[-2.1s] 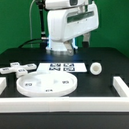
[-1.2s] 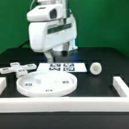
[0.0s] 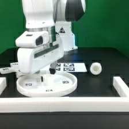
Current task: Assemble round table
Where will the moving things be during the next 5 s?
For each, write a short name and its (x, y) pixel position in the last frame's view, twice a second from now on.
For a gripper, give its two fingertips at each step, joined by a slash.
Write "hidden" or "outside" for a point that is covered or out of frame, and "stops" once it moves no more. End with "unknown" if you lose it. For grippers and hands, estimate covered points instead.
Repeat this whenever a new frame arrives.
white round tabletop: (47, 84) (47, 84) (48, 83) (59, 84) (70, 85) (81, 87) (85, 88) stops
gripper: (40, 82)/(51, 75) (41, 85)/(51, 77) (43, 83)/(49, 78) (48, 83)/(54, 79) (69, 86)/(74, 81) (80, 89)/(85, 84) (79, 90)/(85, 83) (74, 79)/(84, 73) (77, 69)/(91, 65) (76, 68)/(93, 65) (87, 65)/(105, 64)

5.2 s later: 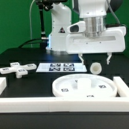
white cylindrical table leg: (96, 68) (96, 68) (96, 68) (96, 68) (96, 68) (96, 68) (96, 67) (96, 63) (96, 56) (95, 55) (90, 58)
gripper: (87, 65)/(105, 65) (86, 64)/(104, 64) (86, 64)/(104, 64) (87, 67)/(105, 66) (87, 69)/(104, 69) (88, 70)/(104, 70) (91, 70)/(101, 70) (91, 59)/(102, 58) (90, 60)/(102, 58) (90, 52)/(103, 50) (83, 57)/(96, 54)

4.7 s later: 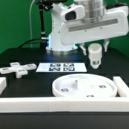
white cylindrical table leg: (95, 55) (86, 60) (83, 63) (84, 65) (84, 67) (84, 69) (84, 71) stops
gripper: (90, 53)/(103, 51) (79, 57)/(93, 55) (76, 57)/(89, 56) (77, 60)/(91, 59) (77, 59)/(91, 58) (78, 61)/(91, 60) (78, 65)/(91, 63) (76, 65)/(91, 64) (73, 61)/(94, 59) (74, 58)/(95, 56) (74, 62)/(95, 59)

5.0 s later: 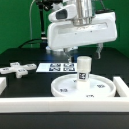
gripper: (74, 62)/(95, 59) (74, 65)/(95, 62) (80, 66)/(92, 64) (79, 65)/(92, 63) (75, 65)/(88, 64) (75, 65)/(86, 64) (77, 65)/(82, 64) (81, 65)/(83, 65) (83, 64)/(94, 64) (79, 65)/(97, 63) (78, 65)/(100, 63)

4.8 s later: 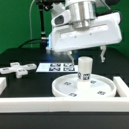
gripper: (78, 65)/(100, 63) (78, 66)/(100, 63) (82, 67)/(99, 63) (84, 68)/(95, 64) (88, 67)/(89, 64) (87, 69)/(82, 65) (85, 69)/(82, 67) (85, 69)/(84, 67) (83, 70)/(89, 67) (80, 70)/(90, 68) (78, 70)/(92, 69)

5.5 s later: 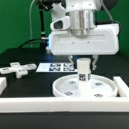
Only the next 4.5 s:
gripper: (78, 69)/(91, 70) (80, 69)/(88, 70) (85, 68)/(87, 71) (87, 68)/(87, 71) (84, 67)/(92, 70) (78, 68)/(95, 69) (77, 69)/(98, 68) (77, 70)/(97, 66) (80, 70)/(96, 65) (84, 71)/(92, 65)

